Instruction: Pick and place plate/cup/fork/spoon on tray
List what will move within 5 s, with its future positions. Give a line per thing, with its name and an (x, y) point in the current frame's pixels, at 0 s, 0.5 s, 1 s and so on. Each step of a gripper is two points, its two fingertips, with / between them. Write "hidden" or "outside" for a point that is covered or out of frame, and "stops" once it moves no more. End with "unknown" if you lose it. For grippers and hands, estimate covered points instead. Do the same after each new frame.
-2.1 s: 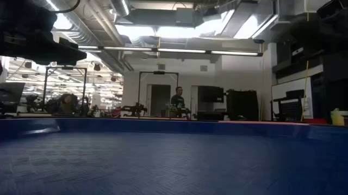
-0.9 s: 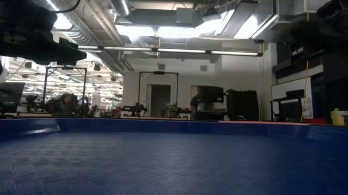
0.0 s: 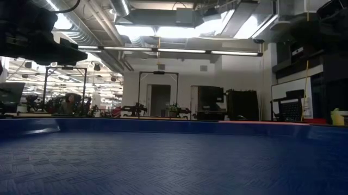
robot's left gripper: (86, 57)/(81, 56) (88, 41)/(84, 37) outside outside (0, 7)/outside outside outside outside outside outside outside
robot's right gripper: (297, 33)/(290, 37) (296, 19)/(289, 24) (284, 27)/(279, 32) (283, 32)/(279, 36) (283, 38)/(278, 42) stops

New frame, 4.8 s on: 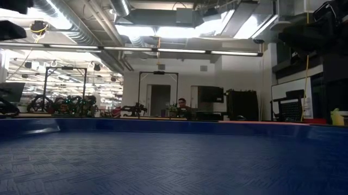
robot's left gripper: outside outside (89, 36)/(89, 36) (90, 87)/(90, 86) (91, 88)/(90, 88) (94, 88)/(93, 88) (96, 88)/(95, 88) (95, 89)/(93, 87) (94, 89)/(92, 87) (97, 48)/(95, 43) (89, 26)/(81, 19)
robot's right gripper: (283, 37)/(278, 41) (283, 37)/(278, 41) (283, 37)/(278, 41) (283, 37)/(278, 41) (283, 37)/(278, 41) (283, 37)/(278, 41) (283, 37)/(278, 41) (283, 37)/(278, 41) (283, 37)/(278, 41) (283, 37)/(278, 41) (285, 26)/(280, 31)

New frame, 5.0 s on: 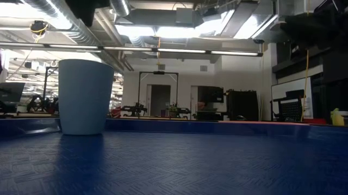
robot's left gripper: (89, 26)/(81, 19) (93, 19)/(86, 11) (96, 46)/(92, 39) (96, 53)/(92, 46) (95, 63)/(91, 57) (94, 65)/(90, 60) (92, 69)/(87, 64) stops
robot's right gripper: (285, 26)/(280, 31) (285, 29)/(280, 34) (285, 29)/(280, 34) (285, 29)/(280, 34) outside/(290, 5) (267, 19)/(264, 23) (267, 70)/(265, 71) (266, 102)/(265, 101) (272, 129)/(270, 126) (268, 129)/(266, 126) (269, 130)/(268, 127)

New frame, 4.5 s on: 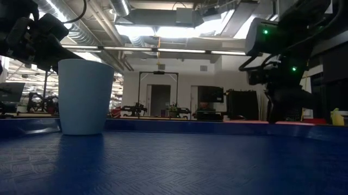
red plastic plate: (268, 124) (268, 124) (268, 124) (267, 124) (262, 121) (232, 92) (242, 59) (265, 61) (260, 56) (253, 51) (241, 50)
robot's right gripper: (268, 129)/(266, 126) (269, 130)/(268, 127) (269, 130)/(267, 127) (271, 133)/(271, 129) (266, 129)/(266, 129) (238, 71)/(238, 71) (274, 19)/(274, 19) (331, 18)/(330, 19) outside outside outside

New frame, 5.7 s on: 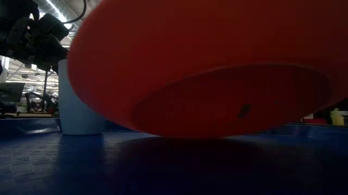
red plastic plate: (219, 56) (208, 145) stops
robot's left gripper: (92, 69)/(87, 64) (92, 69)/(87, 64) (92, 69)/(87, 64) (92, 69)/(87, 64) (92, 59)/(87, 51) (91, 50)/(84, 44) (92, 45)/(85, 38) (97, 51)/(97, 45) (88, 61)/(88, 61) (85, 105)/(85, 105) (101, 116)/(101, 116)
robot's right gripper: outside outside/(309, 13) outside outside (162, 18)/(164, 20) (171, 42)/(172, 45) (194, 66)/(194, 68) (222, 72)/(222, 73) (239, 61)/(241, 61) (249, 63)/(251, 62) (249, 63)/(251, 62)

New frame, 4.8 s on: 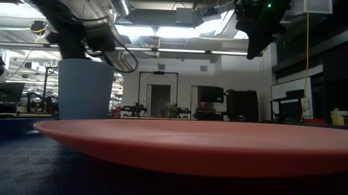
robot's left gripper: (93, 114)/(93, 114) (99, 108)/(99, 108) (96, 124)/(96, 124) (143, 116)/(143, 116) (111, 112)/(111, 112) (123, 120)/(123, 120) (145, 122)/(145, 122) (152, 123)/(152, 123) (160, 117)/(160, 117) (156, 120)/(156, 120) (155, 126)/(155, 126)

